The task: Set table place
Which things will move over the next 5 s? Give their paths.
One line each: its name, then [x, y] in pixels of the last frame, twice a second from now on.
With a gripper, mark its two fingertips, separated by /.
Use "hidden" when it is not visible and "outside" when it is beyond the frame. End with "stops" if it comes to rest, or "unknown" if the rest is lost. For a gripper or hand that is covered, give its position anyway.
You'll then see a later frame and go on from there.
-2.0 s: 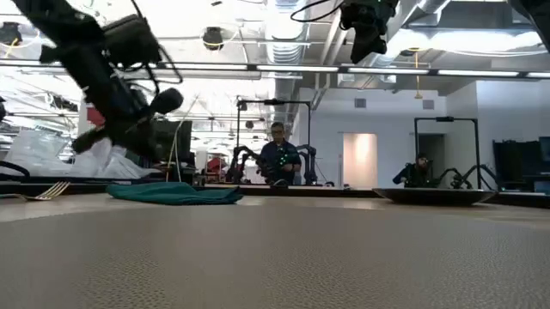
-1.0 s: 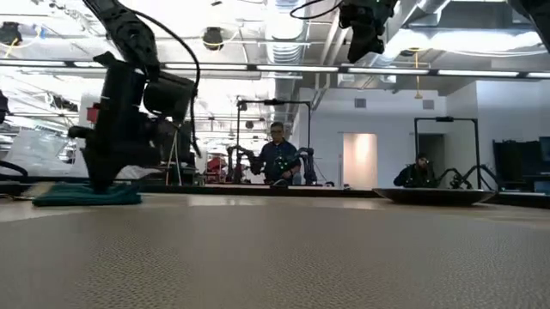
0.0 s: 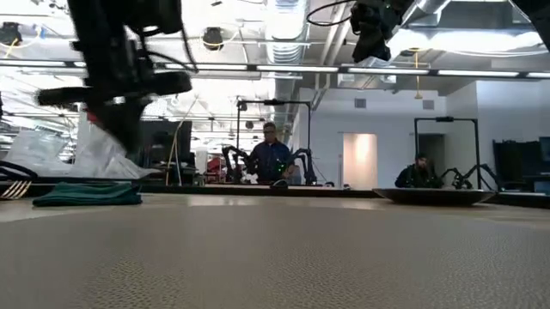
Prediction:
green cloth napkin: [88, 194] [88, 194] [88, 194] [88, 194] [88, 194] [87, 194] [86, 193] [119, 190] [174, 176] [193, 174] [189, 184]
left gripper: [131, 153]/[136, 152] [96, 134]/[100, 133] [70, 108]/[75, 107] [80, 65]/[85, 64] [82, 65]/[86, 63] [79, 65]/[84, 63] [76, 66]/[81, 64] [76, 64]/[80, 61] [86, 61]/[91, 59] [94, 70]/[99, 68] [95, 86]/[100, 83]
right gripper: [354, 63]/[358, 61] [330, 75]/[335, 76] [291, 81]/[296, 85] [201, 76]/[204, 86] [157, 127]/[163, 140] [134, 167]/[150, 185] [123, 185]/[139, 199] [182, 187]/[187, 194] [213, 144]/[217, 147] [221, 132]/[226, 134] [238, 158]/[243, 159]

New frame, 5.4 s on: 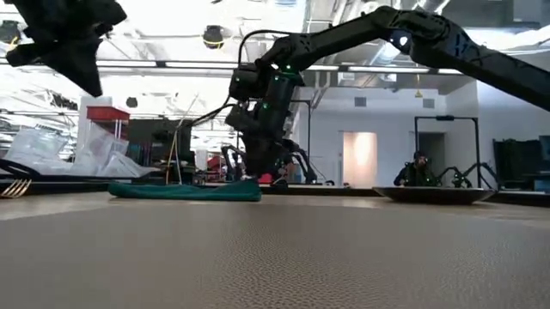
metal fork: [15, 191] [15, 191] [15, 191] [15, 191] [15, 191] [15, 191] [15, 191] [15, 191] [12, 191] [24, 197] [24, 197]
left gripper: [96, 98]/[101, 95] [29, 133]/[36, 132] [100, 125]/[106, 123] [42, 130]/[46, 130] [0, 162]/[0, 161] [0, 184]/[0, 182] [0, 197]/[0, 195] [0, 202]/[0, 200] [0, 206]/[0, 205] [103, 177]/[108, 175] [98, 160]/[106, 159]
right gripper: [251, 179]/[257, 179] [287, 82]/[293, 88] [333, 29]/[339, 34] [350, 15]/[357, 20] [341, 6]/[346, 10] [337, 2]/[343, 6] [337, 0]/[342, 4] [339, 2]/[344, 6] [337, 0]/[342, 3] [336, 0]/[341, 3] [340, 6]/[345, 10]

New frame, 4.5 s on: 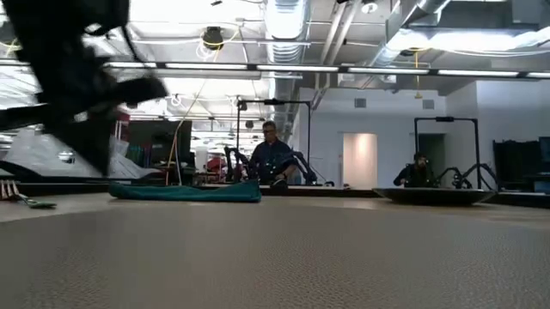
left gripper: [103, 177]/[108, 175] [98, 160]/[106, 159] [69, 152]/[82, 155] [35, 145]/[53, 152] [26, 145]/[47, 152] [56, 155]/[78, 156] [72, 165]/[92, 163] [32, 179]/[49, 179] [17, 182]/[34, 181] [10, 189]/[27, 188] [3, 196]/[19, 195]
right gripper: [336, 0]/[341, 3] [340, 6]/[345, 10] [342, 7]/[347, 12] [344, 7]/[348, 12] [347, 10]/[352, 15] [354, 16]/[358, 21] [360, 22]/[364, 27] stops

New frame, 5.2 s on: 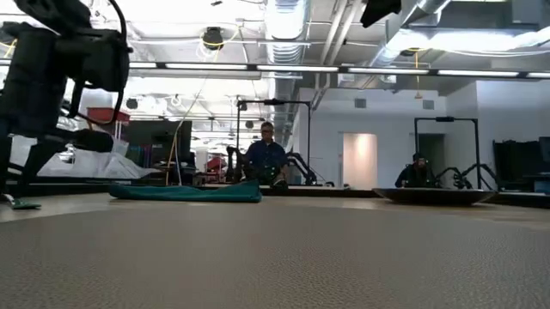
metal fork: [16, 202] [19, 202] [86, 181] [140, 156] [195, 132] [203, 126] [186, 141] [195, 184] [203, 190] stops
left gripper: [0, 199]/[16, 197] [5, 203]/[19, 201] [87, 181]/[94, 179] [143, 154]/[148, 153] [199, 127]/[203, 126] [200, 127]/[204, 125] [172, 149]/[178, 148] [182, 188]/[187, 188] [184, 190]/[189, 188] [201, 180]/[205, 178] [204, 183]/[208, 181]

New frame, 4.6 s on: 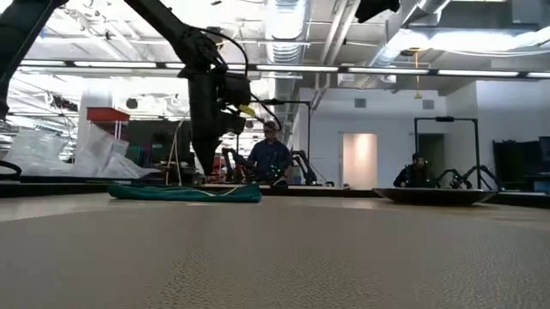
green cloth napkin: [186, 192] [186, 192] [186, 192] [179, 192] [161, 193] [144, 193] [103, 193] [77, 193] [75, 193] [72, 193] [68, 193]
metal fork: [205, 191] [205, 191] [204, 191] [197, 192] [182, 192] [167, 192] [121, 192] [89, 191] [86, 191] [82, 191] [76, 191]
left gripper: [205, 177]/[210, 175] [203, 185]/[208, 183] [201, 191]/[206, 189] [192, 194]/[198, 192] [172, 194]/[180, 192] [152, 194]/[163, 192] [108, 194]/[118, 192] [66, 191]/[73, 190] [64, 185]/[69, 184] [62, 187]/[69, 186] [47, 195]/[57, 194]

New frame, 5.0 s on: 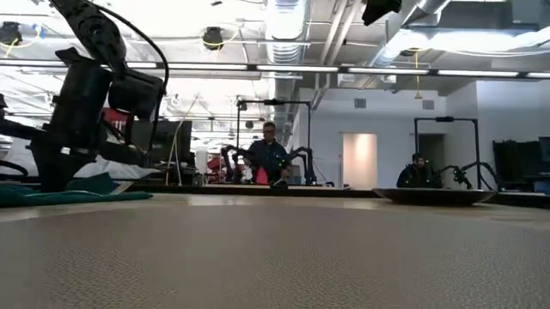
left gripper: [47, 195]/[57, 194] [42, 195]/[51, 195] [86, 162]/[93, 161] [87, 133]/[93, 132] outside outside outside outside outside outside outside
right gripper: [361, 22]/[365, 27] [364, 23]/[368, 28] [366, 24]/[371, 29] [367, 24]/[371, 29] [364, 19]/[368, 25] [360, 12]/[364, 17] [355, 5]/[359, 9] [349, 4]/[353, 8] [330, 15]/[334, 18] [329, 16]/[333, 20] [328, 7]/[333, 11]

